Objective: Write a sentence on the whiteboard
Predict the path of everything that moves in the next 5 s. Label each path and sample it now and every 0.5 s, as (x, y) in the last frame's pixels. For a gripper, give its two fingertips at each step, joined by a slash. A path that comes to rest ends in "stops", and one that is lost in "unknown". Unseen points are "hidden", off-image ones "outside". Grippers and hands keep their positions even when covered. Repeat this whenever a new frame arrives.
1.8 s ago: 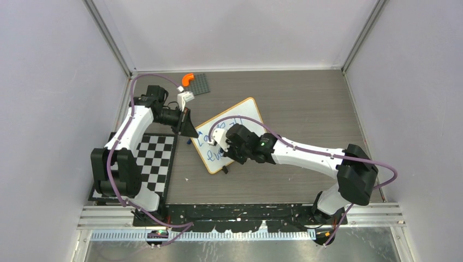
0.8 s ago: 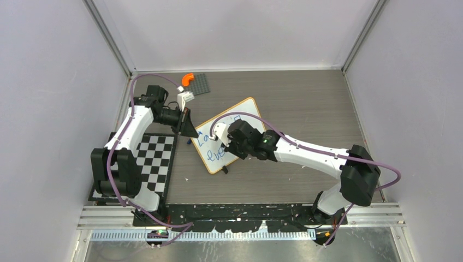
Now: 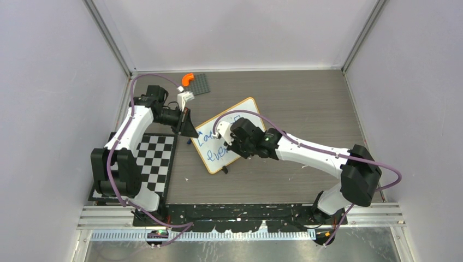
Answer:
white marker pen: (229, 148) (229, 146) (232, 147) (234, 149) (234, 150) (233, 150) (236, 144) (244, 137) (243, 136) (241, 137) (240, 138)
robot's right gripper: (237, 150)/(238, 148) (237, 148)/(238, 146) (238, 148)/(239, 146) (241, 149)/(242, 147) (241, 146)/(242, 144) (239, 155)/(240, 153) (241, 146)/(243, 144) (246, 144)/(248, 142) (249, 140)/(250, 138) (247, 142)/(248, 140) (246, 144)/(248, 142)

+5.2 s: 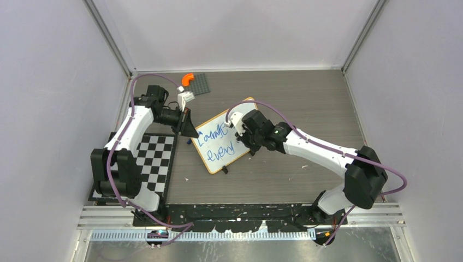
robot's right gripper: (248, 144)/(249, 142) (250, 145)/(251, 144) (246, 148)/(247, 146) (250, 142)/(251, 141) (252, 142)/(253, 141) (253, 140)/(254, 138) (251, 138)/(252, 136) (253, 145)/(254, 143) (255, 141)/(256, 140) stops

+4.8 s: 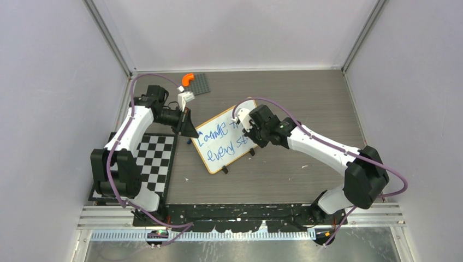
robot's right gripper: (256, 140)/(257, 138) (257, 136)/(258, 135) (255, 135)/(256, 134) (256, 141)/(258, 140) (259, 142)/(260, 141) (259, 138)/(260, 136) (261, 135)/(262, 133) (261, 132)/(263, 131) (263, 139)/(264, 137) (258, 141)/(259, 139) (263, 136)/(264, 134)

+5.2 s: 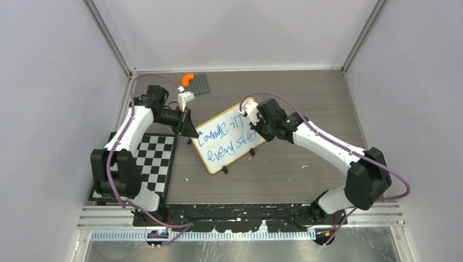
white marker pen: (254, 127) (253, 126) (255, 125) (254, 126) (255, 127) (256, 127) (258, 125) (267, 127) (275, 122) stops
robot's left gripper: (198, 135)/(199, 136) (198, 135)/(199, 136) (198, 135)/(199, 136) (198, 135)/(199, 136) (198, 135)/(199, 136) (198, 135)/(199, 136) (197, 134)/(200, 136) (171, 105)/(182, 112) (172, 136)/(179, 137) (182, 139)/(188, 142) (186, 138)/(191, 145)
robot's right gripper: (262, 134)/(264, 133) (262, 133)/(264, 131) (264, 132)/(265, 130) (262, 135)/(264, 134) (263, 136)/(264, 134) (266, 135)/(267, 134) (265, 134)/(267, 133) (264, 131)/(265, 129) (273, 124)/(274, 123) stops

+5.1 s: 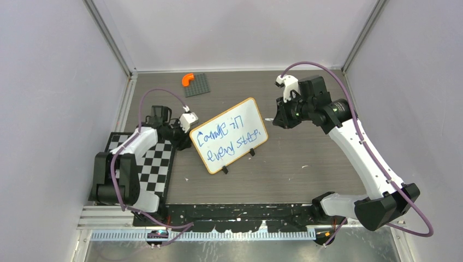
white marker pen: (276, 120) (276, 120) (276, 120) (276, 120) (275, 119) (270, 116) (255, 119) (249, 128) (245, 135) stops
blue marker cap: hidden hidden hidden hidden hidden (179, 106) (213, 126) (219, 133) (223, 139) stops
robot's left gripper: (186, 138)/(191, 145) (188, 138)/(190, 148) (190, 135)/(191, 141) (189, 135)/(189, 139) (185, 134)/(185, 135) (173, 98)/(174, 101) (212, 130)/(212, 132) (220, 136)/(220, 139) (219, 138)/(219, 141) stops
robot's right gripper: (275, 122)/(277, 121) (275, 122)/(277, 121) (275, 122)/(277, 121) (275, 122)/(276, 122) (275, 122)/(276, 121) (269, 119)/(271, 118) (256, 121)/(257, 120) (248, 133)/(248, 133) (248, 137)/(248, 137) stops

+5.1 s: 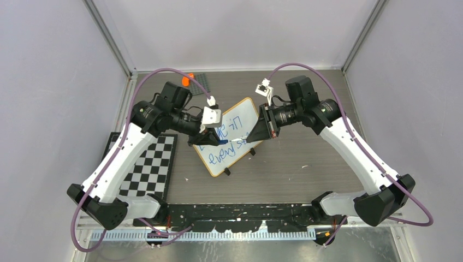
white marker pen: (244, 138) (240, 140) (240, 140) (242, 138) (236, 143) (246, 111) (242, 107) (240, 114) (240, 116) (241, 119) (239, 127)
blue marker cap: (224, 142) (224, 143) (225, 143) (229, 141) (223, 147) (233, 112) (228, 107) (227, 114) (227, 116) (228, 119) (225, 127)
robot's left gripper: (220, 141)/(219, 144) (220, 142)/(220, 145) (223, 141)/(223, 144) (228, 141)/(228, 143) (238, 132)/(238, 132) (216, 101)/(221, 110) (222, 110)/(223, 116) (229, 117)/(229, 118) (231, 119)/(231, 120) (231, 122)/(231, 122) (227, 129)/(228, 130)
robot's right gripper: (247, 140)/(248, 140) (246, 141)/(246, 140) (243, 141)/(244, 140) (241, 141)/(242, 140) (235, 146)/(236, 146) (245, 114)/(246, 114) (241, 111)/(241, 111) (238, 117)/(238, 117) (238, 120)/(238, 120) (243, 116)/(244, 116) (253, 136)/(260, 123)

